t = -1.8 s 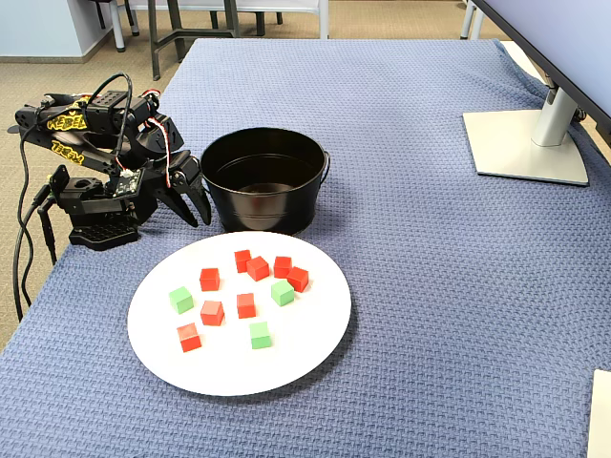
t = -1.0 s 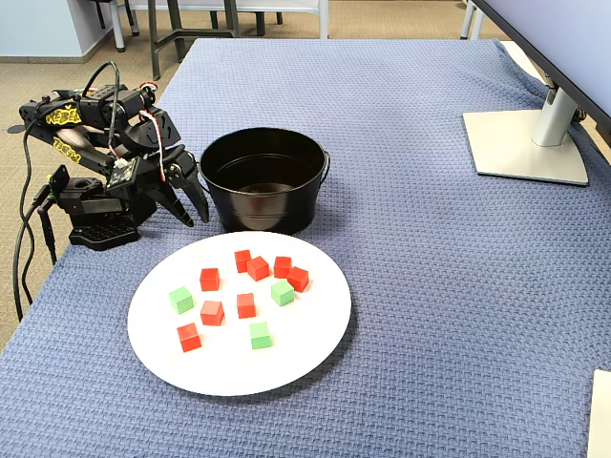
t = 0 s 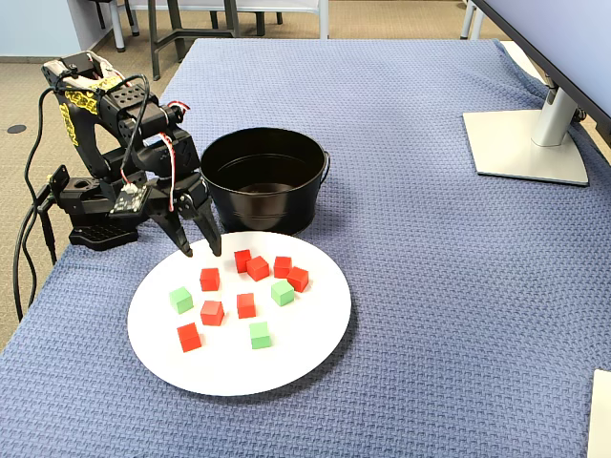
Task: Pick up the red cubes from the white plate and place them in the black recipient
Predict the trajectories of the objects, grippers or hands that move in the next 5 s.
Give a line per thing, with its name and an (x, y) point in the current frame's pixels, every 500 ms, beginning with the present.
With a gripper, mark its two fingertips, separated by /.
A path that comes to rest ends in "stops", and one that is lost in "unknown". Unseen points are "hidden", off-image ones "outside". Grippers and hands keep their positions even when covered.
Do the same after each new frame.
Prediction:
red cube: (210, 280) (210, 280) (212, 267) (218, 235) (226, 201) (260, 153) (264, 183) stops
gripper: (196, 261)/(208, 260) (199, 278)/(214, 278) (205, 282)/(219, 281) (208, 281)/(212, 281) (224, 203)/(227, 202) (257, 152)/(261, 150) (250, 181)/(279, 168) (224, 237)/(252, 225) (217, 278)/(237, 269) (235, 276)/(255, 267) (229, 270)/(248, 262)

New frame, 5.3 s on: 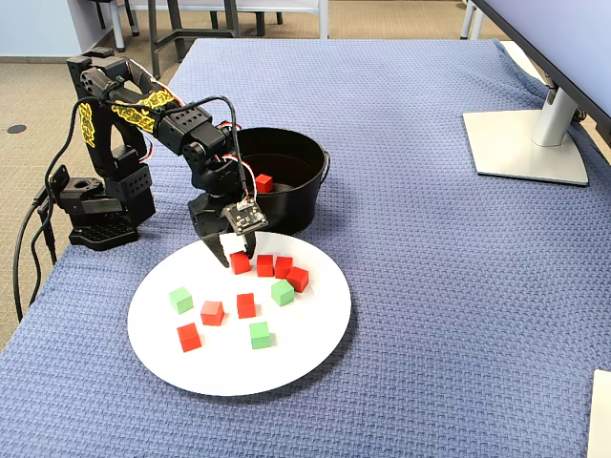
red cube: (240, 262) (237, 251) (233, 175) (246, 185) (260, 196) stops
gripper: (233, 270)/(242, 266) (233, 258)/(236, 256) (227, 182)/(231, 180) (254, 136)/(257, 133) (245, 172)/(273, 160) (186, 271)/(200, 278) (166, 312)/(170, 329) (170, 329)/(177, 347) (180, 334)/(189, 352) (187, 332)/(197, 349) (187, 327)/(198, 343)

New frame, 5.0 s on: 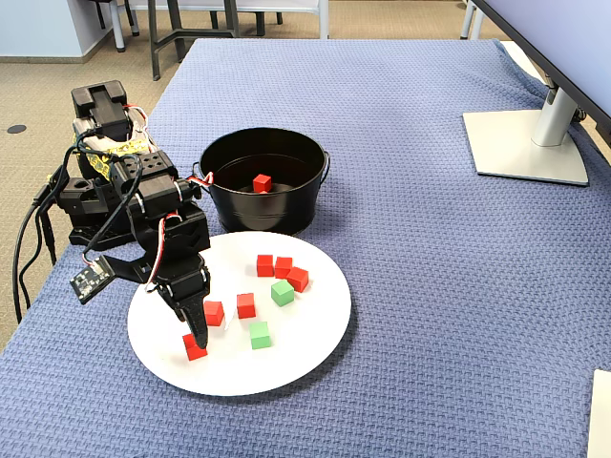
red cube: (195, 346) (195, 346) (195, 346) (195, 346) (187, 335) (204, 302) (238, 255) (273, 207) (286, 188) stops
gripper: (187, 327)/(198, 343) (189, 330)/(200, 345) (192, 337)/(200, 348) (192, 338)/(199, 347) (186, 340)/(187, 343) (207, 275)/(209, 277) (266, 156)/(269, 156) (273, 151)/(300, 143) (241, 223)/(263, 221) (196, 292)/(219, 294) (183, 312)/(208, 316)

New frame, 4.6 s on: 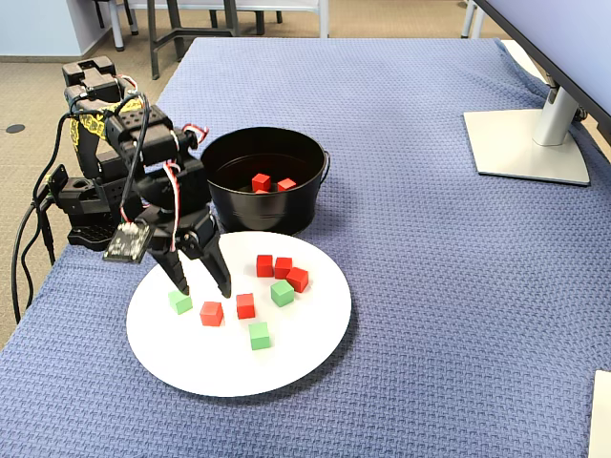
red cube: (263, 198) (263, 198) (263, 198) (263, 198) (263, 198) (259, 198) (253, 198) (247, 198) hidden hidden hidden
gripper: (193, 298)/(217, 300) (184, 314)/(208, 319) (190, 323)/(215, 327) (201, 320)/(226, 323) (206, 316)/(215, 317) (207, 301)/(211, 301) (254, 187)/(257, 186) (259, 150)/(293, 134) (231, 252)/(262, 252) (228, 287)/(253, 291) (236, 301)/(261, 306)

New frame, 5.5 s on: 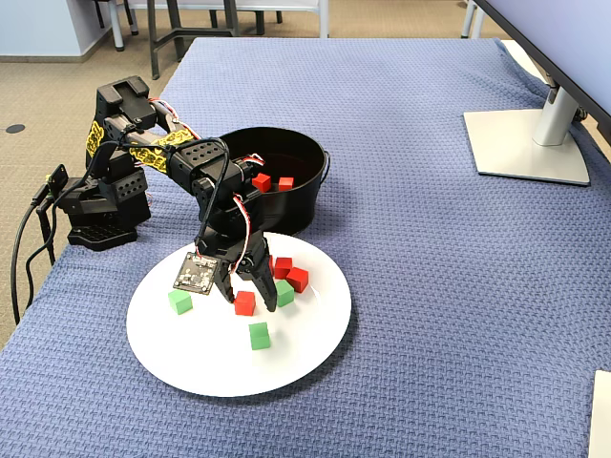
red cube: (245, 302) (246, 302) (247, 302) (250, 235) (254, 151) (236, 190) hidden hidden hidden (234, 192) (234, 192)
gripper: (238, 308)/(261, 313) (242, 304)/(266, 309) (245, 301)/(248, 301) (240, 271)/(243, 271) (253, 149)/(256, 147) (249, 162)/(291, 147) (235, 250)/(263, 251) (242, 263)/(276, 263) (252, 270)/(286, 270) (265, 282)/(300, 283) (265, 291)/(297, 294)

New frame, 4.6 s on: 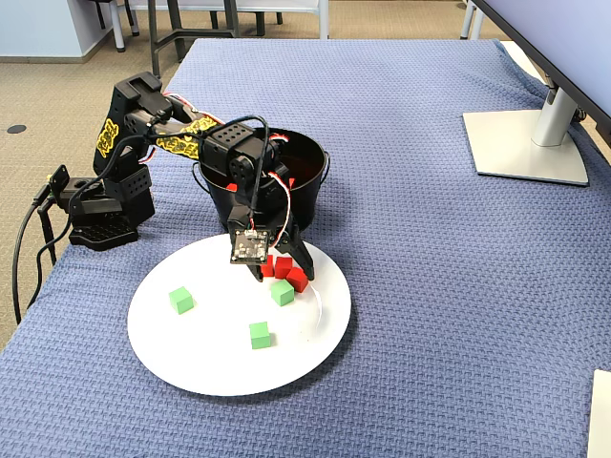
gripper: (267, 285)/(302, 286) (267, 290)/(298, 294) (279, 282)/(308, 284) (283, 277)/(302, 278) (284, 279)/(305, 280) (282, 282)/(297, 283) (282, 286)/(292, 286) (280, 289)/(291, 290) (281, 290)/(304, 292) (279, 285)/(301, 288) (281, 285)/(292, 286)

